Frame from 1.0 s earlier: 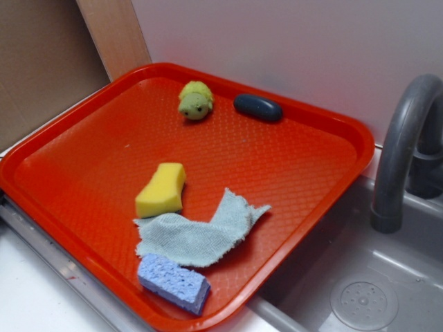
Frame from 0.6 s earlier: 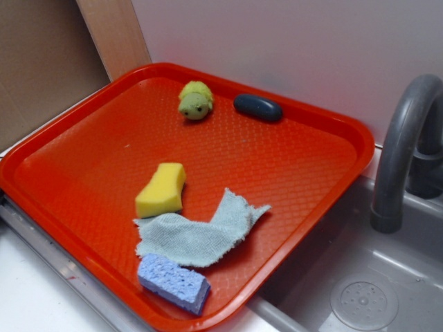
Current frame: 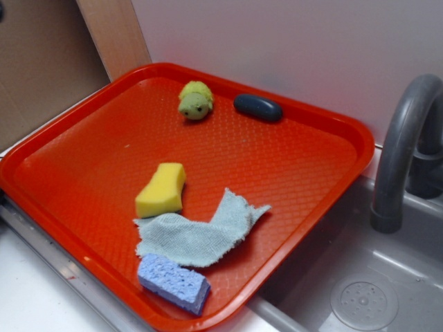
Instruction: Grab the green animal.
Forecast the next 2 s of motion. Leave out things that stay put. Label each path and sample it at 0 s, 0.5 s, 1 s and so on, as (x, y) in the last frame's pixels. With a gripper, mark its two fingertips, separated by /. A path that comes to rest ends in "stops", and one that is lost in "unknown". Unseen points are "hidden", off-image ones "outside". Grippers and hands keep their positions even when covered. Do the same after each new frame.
green plush animal: (196, 101) (196, 101) (196, 101) (189, 103) (181, 105)
robot's right gripper: outside (72, 47)/(116, 39) (140, 73)/(182, 65) (171, 99)/(212, 94) (178, 112)/(211, 112)

